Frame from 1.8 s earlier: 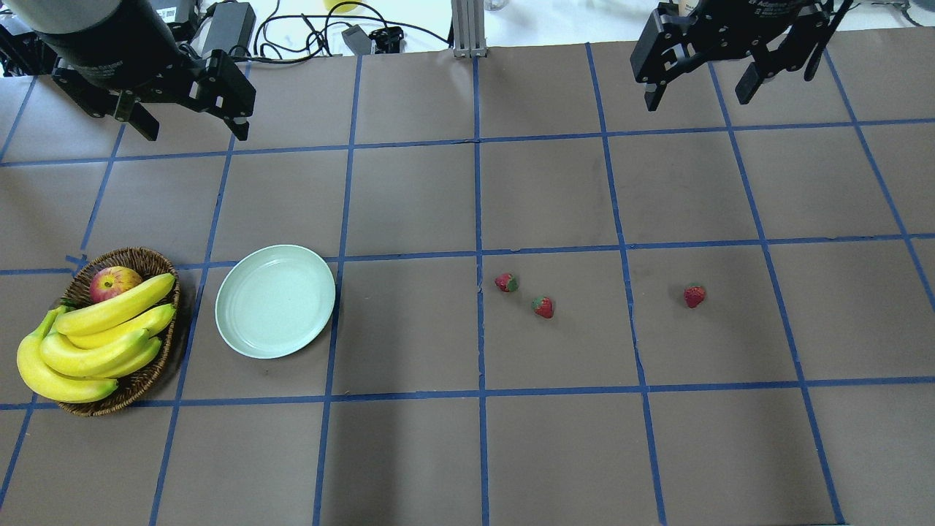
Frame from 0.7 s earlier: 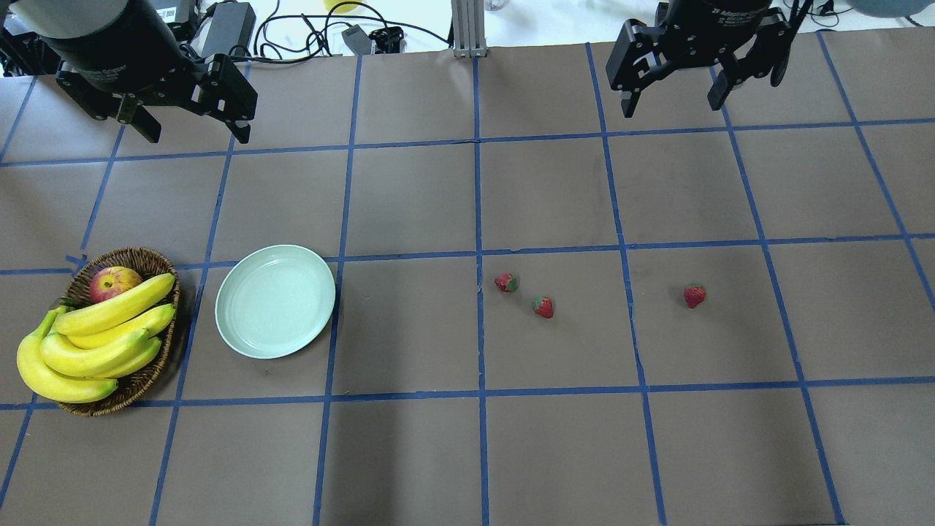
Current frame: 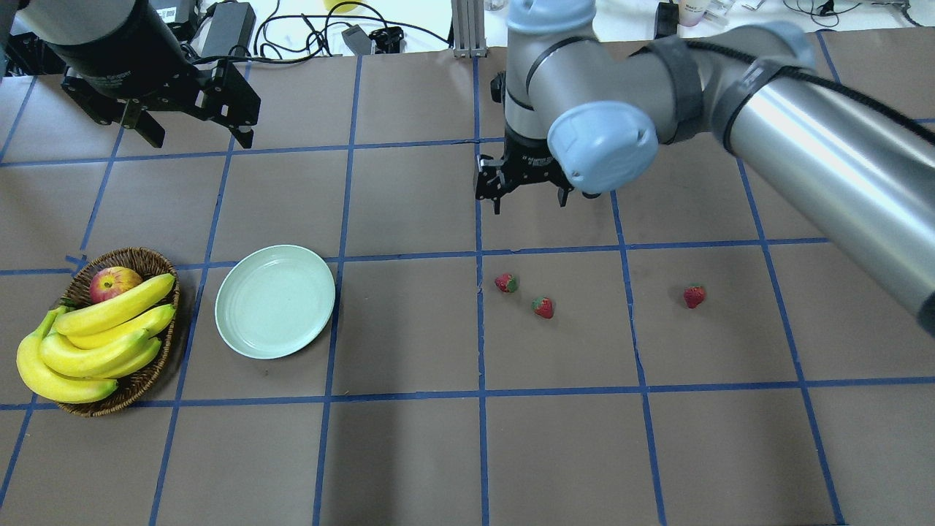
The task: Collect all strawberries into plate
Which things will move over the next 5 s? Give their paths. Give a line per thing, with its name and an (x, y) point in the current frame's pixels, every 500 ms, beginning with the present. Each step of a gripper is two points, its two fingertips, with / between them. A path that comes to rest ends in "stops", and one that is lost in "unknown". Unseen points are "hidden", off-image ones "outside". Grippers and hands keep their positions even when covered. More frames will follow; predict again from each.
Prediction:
red strawberry: (505, 282) (505, 282) (496, 276) (486, 270) (460, 270) (427, 281) (418, 288) stops
red strawberry: (544, 307) (544, 307) (544, 307) (544, 307) (544, 307) (544, 307) (544, 307) (544, 307) (544, 307) (514, 300) (480, 293)
robot's left gripper: (165, 142)/(247, 141) (166, 144)/(247, 143) (166, 143)/(247, 143) (163, 140)/(245, 140) (165, 140)/(246, 140) (165, 140)/(246, 140) (165, 141)/(246, 141) (164, 139)/(245, 139) (181, 153)/(258, 152) (205, 155)/(278, 151) (200, 151)/(274, 147)
robot's right gripper: (501, 207)/(561, 200) (484, 268)/(534, 263) (491, 283)/(528, 279) (495, 284)/(513, 283) (454, 267)/(473, 268) (410, 286)/(431, 288) (395, 267)/(446, 268) (482, 260)/(536, 258) (511, 298)/(562, 295) (527, 310)/(550, 308) (472, 294)/(492, 295)

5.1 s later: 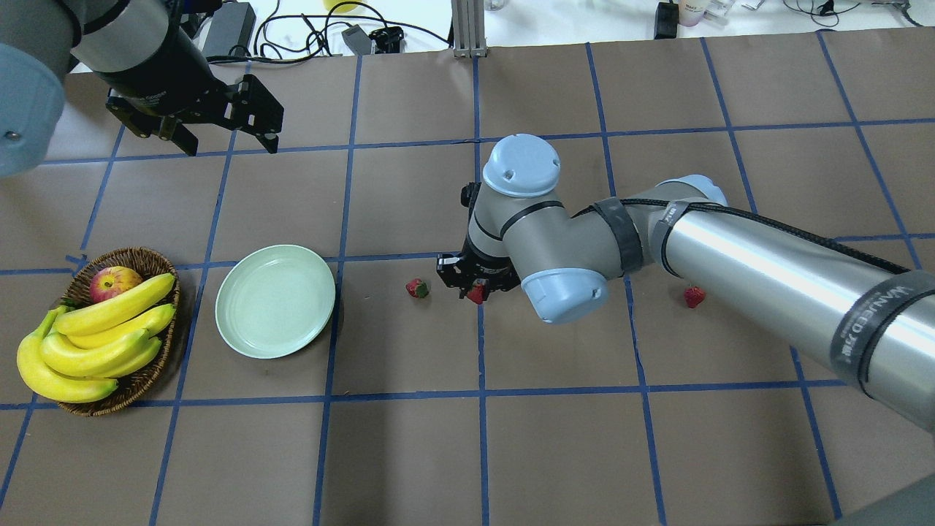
red strawberry: (418, 288) (418, 288) (418, 288) (418, 288) (418, 288) (418, 288) (418, 288) (418, 288) (418, 288) (406, 273) (316, 260)
red strawberry: (476, 292) (454, 301) (438, 307) stops
red strawberry: (694, 295) (694, 295) (694, 295) (694, 295) (694, 295) (700, 292) (685, 275) (617, 250) (552, 255) (519, 259) (466, 268)
robot's left gripper: (199, 151)/(273, 147) (195, 152)/(269, 148) (191, 153)/(265, 149) (204, 159)/(277, 148) (294, 201)/(353, 173) (365, 258)/(411, 225) (382, 280)/(425, 249) (390, 292)/(427, 265) (408, 293)/(427, 280) (398, 276)/(412, 267) (315, 261)/(332, 254)
robot's right gripper: (465, 294)/(484, 295) (426, 300)/(453, 301) (488, 256)/(541, 259) (625, 239)/(681, 235) (679, 288)/(730, 285) (685, 297)/(717, 296) (688, 279)/(707, 278) (610, 251)/(629, 251) (539, 254)/(557, 256) (508, 258)/(526, 261) (455, 266)/(472, 269)

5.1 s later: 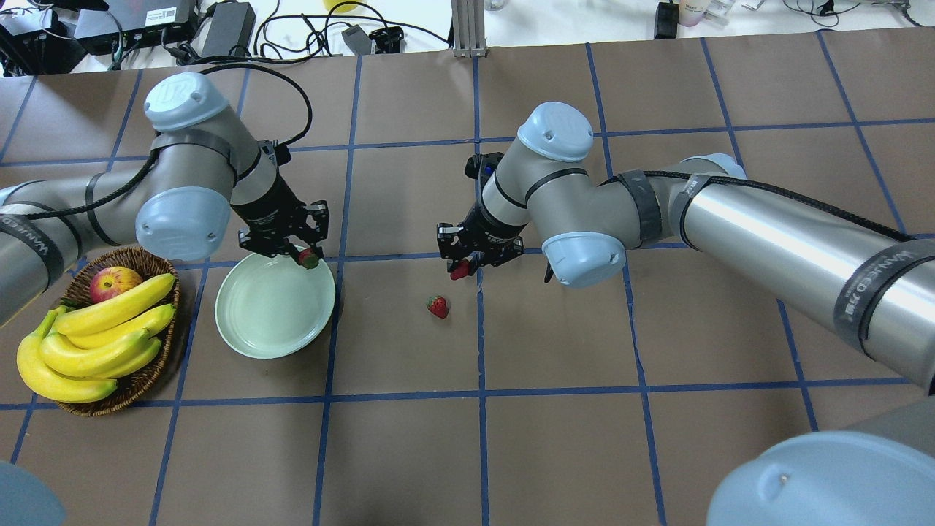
red strawberry: (307, 259) (294, 292) (281, 325) (277, 339) stops
red strawberry: (438, 307) (438, 307) (438, 307) (438, 307) (438, 307) (438, 307) (438, 307) (439, 303) (378, 278) (308, 267) (291, 279)
red strawberry: (460, 269) (458, 277) (457, 285) (456, 289) (456, 289) hidden hidden hidden (456, 289) stops
robot's left gripper: (306, 261)/(323, 255) (257, 286)/(274, 282) (241, 285)/(287, 275) (306, 266)/(360, 259) (385, 271)/(438, 271) (419, 290)/(468, 292) (421, 306)/(466, 309) (434, 308)/(454, 309) (385, 275)/(403, 277) (295, 268)/(314, 269) (279, 284)/(299, 284)
robot's right gripper: (452, 267)/(470, 270) (439, 273)/(470, 277) (448, 250)/(502, 253) (533, 175)/(602, 176) (641, 121)/(725, 116) (652, 100)/(734, 96) (650, 99)/(731, 95) (649, 100)/(730, 95) (634, 96)/(713, 94) stops

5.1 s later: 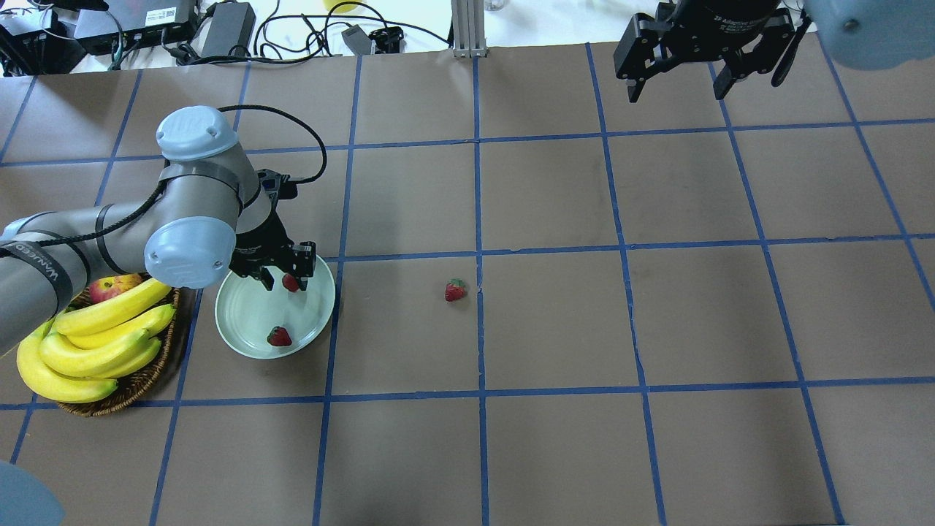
red strawberry: (291, 281) hidden (278, 264) hidden hidden hidden hidden hidden (278, 264) hidden hidden
red strawberry: (456, 289) (456, 289) (456, 289) (456, 289) (456, 291) (453, 288) (440, 278) (375, 249) (294, 264) (279, 302) (285, 288)
robot's left gripper: (278, 286)/(301, 285) (330, 269)/(379, 258) (423, 264)/(470, 258) (436, 273)/(481, 276) (428, 288)/(470, 294) (433, 289)/(467, 294) (439, 280)/(457, 283) (371, 251)/(389, 252) (290, 270)/(308, 271) (271, 295)/(294, 296) (258, 260)/(312, 258)

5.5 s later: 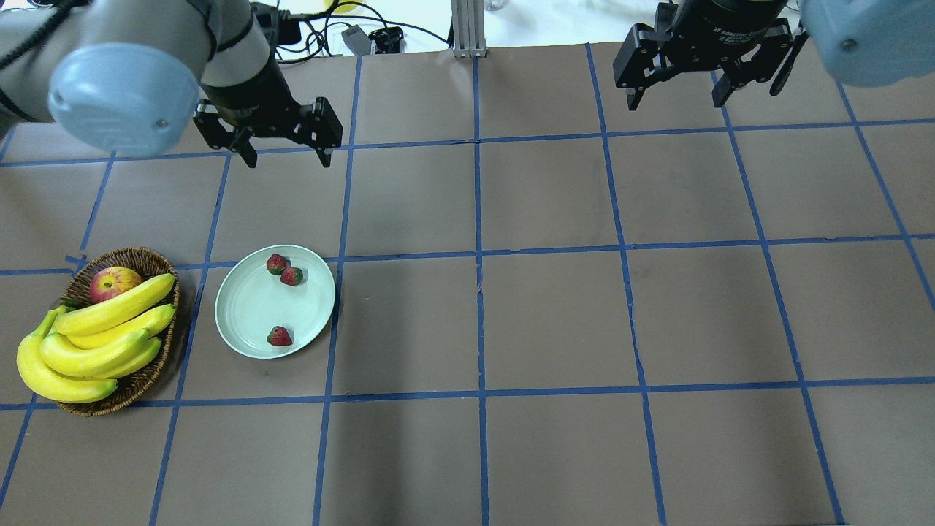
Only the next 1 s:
robot's left gripper: (255, 160)/(323, 158) (182, 97)/(264, 94) (175, 126)/(255, 119)

